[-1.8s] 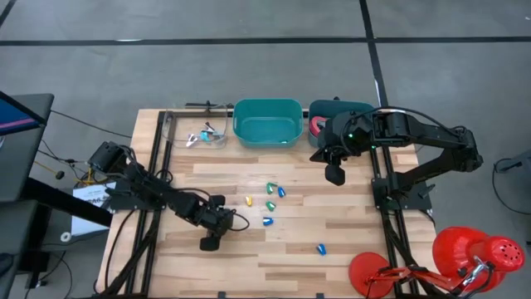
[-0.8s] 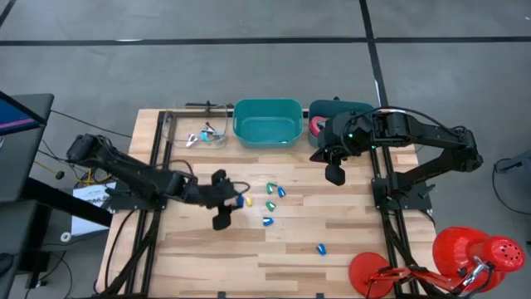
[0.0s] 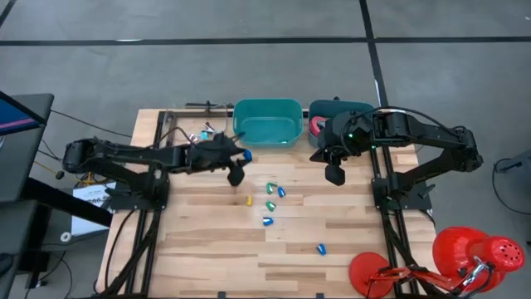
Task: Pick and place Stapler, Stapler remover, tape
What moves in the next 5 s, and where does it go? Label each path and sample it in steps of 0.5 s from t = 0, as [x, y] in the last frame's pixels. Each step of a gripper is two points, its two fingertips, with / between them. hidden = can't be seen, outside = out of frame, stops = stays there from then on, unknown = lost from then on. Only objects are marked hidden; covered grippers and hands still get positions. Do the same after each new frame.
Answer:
blue metallic cap: [247, 155] [240, 132] [241, 106] [246, 114] [250, 127] [255, 140] stops
robot's left gripper: [247, 152]/[252, 160] [239, 128]/[245, 134] [240, 102]/[247, 108] [252, 112]/[257, 118] [253, 115]/[259, 121] [256, 117]/[263, 128] [252, 125]/[257, 139] [252, 146]/[254, 161] [248, 167]/[249, 183] [247, 183]/[249, 200] [247, 189]/[249, 205]
robot's right gripper: [311, 160]/[311, 160] [311, 160]/[311, 160] [310, 157]/[310, 157] [311, 148]/[311, 148] [308, 145]/[308, 145] [307, 146]/[307, 146] [305, 147]/[305, 147] [296, 159]/[296, 159] [296, 164]/[296, 158] [302, 167]/[303, 157] [306, 168]/[307, 159]

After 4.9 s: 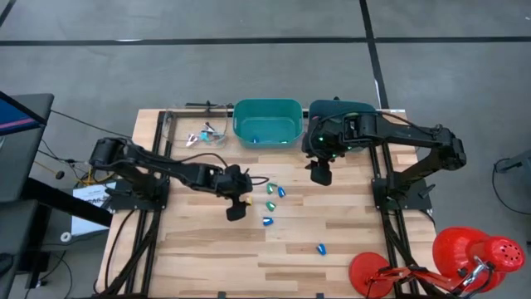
yellow cap: [249, 200] [249, 200] [249, 200] [249, 201] [250, 199] [252, 184] [254, 151] [253, 122] [254, 117] [257, 122] [277, 127]
robot's left gripper: [247, 189]/[249, 205] [247, 189]/[249, 206] [247, 194]/[250, 209] [248, 194]/[250, 206] [249, 196]/[250, 205] [254, 178]/[256, 188] [251, 145]/[255, 154] [253, 117]/[258, 126] [253, 112]/[258, 120] [257, 120]/[262, 127] [256, 119]/[263, 128]
robot's right gripper: [306, 168]/[307, 159] [306, 168]/[307, 159] [304, 167]/[305, 158] [304, 166]/[305, 158] [304, 166]/[305, 159] [303, 165]/[303, 158] [301, 165]/[301, 157] [299, 162]/[300, 155] [296, 150]/[297, 143] [295, 143]/[297, 136] [295, 143]/[297, 136]

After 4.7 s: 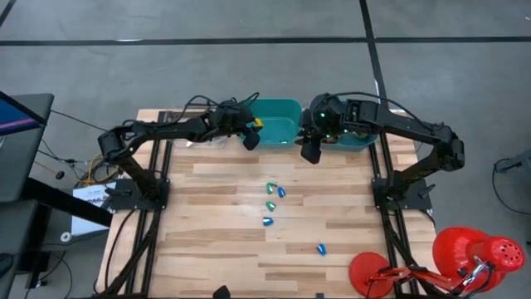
yellow cap: [258, 123] [287, 128] stops
robot's left gripper: [257, 120]/[262, 127] [256, 118]/[264, 129] [260, 119]/[266, 132] [258, 128]/[262, 143] [254, 134]/[257, 151] [247, 130]/[249, 147] stops
robot's right gripper: [295, 143]/[297, 136] [295, 143]/[297, 136] [295, 148]/[296, 141] [295, 162]/[296, 149] [294, 175]/[292, 161] [290, 178]/[289, 165] [292, 181]/[291, 167] [290, 178]/[288, 165] [279, 186]/[276, 173] [282, 193]/[279, 181] [282, 197]/[278, 186]

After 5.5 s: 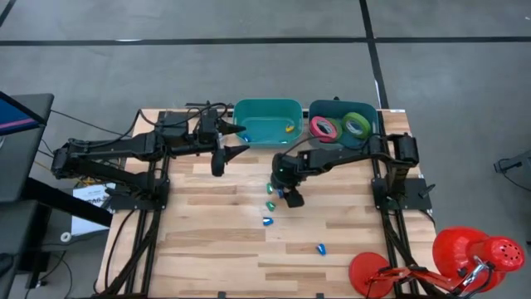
blue metallic cap: [281, 192] [281, 192] [281, 192] [279, 186] [270, 159] [277, 129] [282, 115] [283, 122] [281, 136] stops
robot's left gripper: [246, 130]/[249, 146] [246, 129]/[249, 146] [246, 130]/[249, 146] [246, 129]/[249, 146] [246, 130]/[249, 146] [237, 129]/[240, 146] [234, 127]/[236, 140] [234, 128]/[236, 139] [234, 129]/[237, 140] [237, 135]/[239, 146] [237, 135]/[239, 145]
robot's right gripper: [280, 199]/[276, 186] [281, 202]/[277, 190] [281, 198]/[279, 190] [279, 195]/[277, 186] [268, 168]/[267, 159] [273, 132]/[275, 124] [280, 120]/[282, 112] [279, 121]/[282, 111] [282, 132]/[284, 120] [290, 145]/[291, 131] [298, 174]/[297, 159]

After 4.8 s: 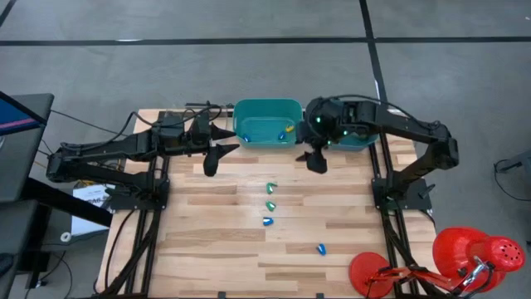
robot's right gripper: [296, 160]/[296, 145] [302, 195]/[302, 179] [306, 220]/[309, 204] [311, 249]/[316, 233] [315, 253]/[322, 240] [315, 256]/[323, 242] [318, 257]/[326, 244] [318, 255]/[323, 247] [319, 252]/[321, 248] [308, 232]/[310, 228] [300, 197]/[302, 194]

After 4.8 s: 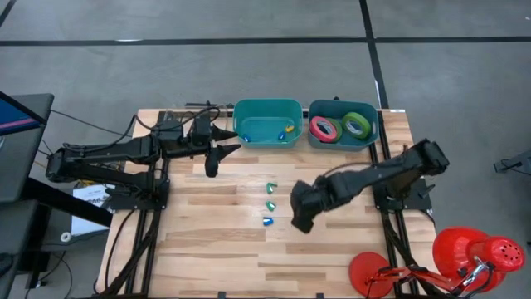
robot's left gripper: [239, 135]/[241, 145] [236, 133]/[238, 143] [226, 127]/[227, 131] stops
robot's right gripper: [302, 211]/[304, 207] [296, 176]/[298, 173] [285, 142]/[287, 140] [286, 123]/[288, 122] [289, 102]/[292, 100] [284, 106]/[286, 104] [280, 118]/[282, 117] [273, 120]/[277, 116] [269, 128]/[275, 121] [270, 146]/[271, 135] [274, 175]/[273, 164]

